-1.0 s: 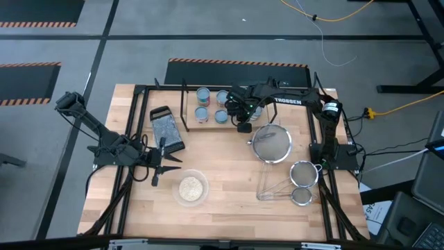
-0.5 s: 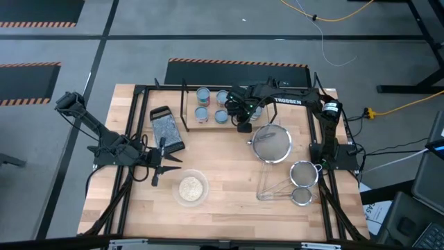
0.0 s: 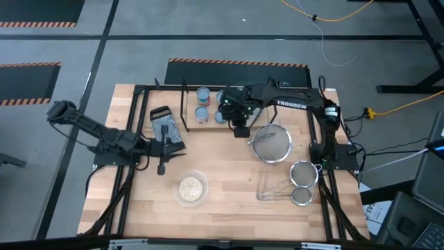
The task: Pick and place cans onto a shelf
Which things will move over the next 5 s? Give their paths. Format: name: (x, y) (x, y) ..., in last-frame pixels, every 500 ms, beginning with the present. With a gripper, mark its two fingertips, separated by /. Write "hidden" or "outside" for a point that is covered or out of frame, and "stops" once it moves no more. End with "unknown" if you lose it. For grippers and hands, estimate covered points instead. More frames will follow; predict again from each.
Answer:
robot's left gripper: (187, 150)/(187, 155) (174, 136)/(174, 141) stops
robot's right gripper: (234, 125)/(233, 122) (239, 136)/(238, 133) (253, 150)/(252, 147) (271, 155)/(271, 152) (279, 153)/(279, 150) (278, 144)/(278, 141) stops

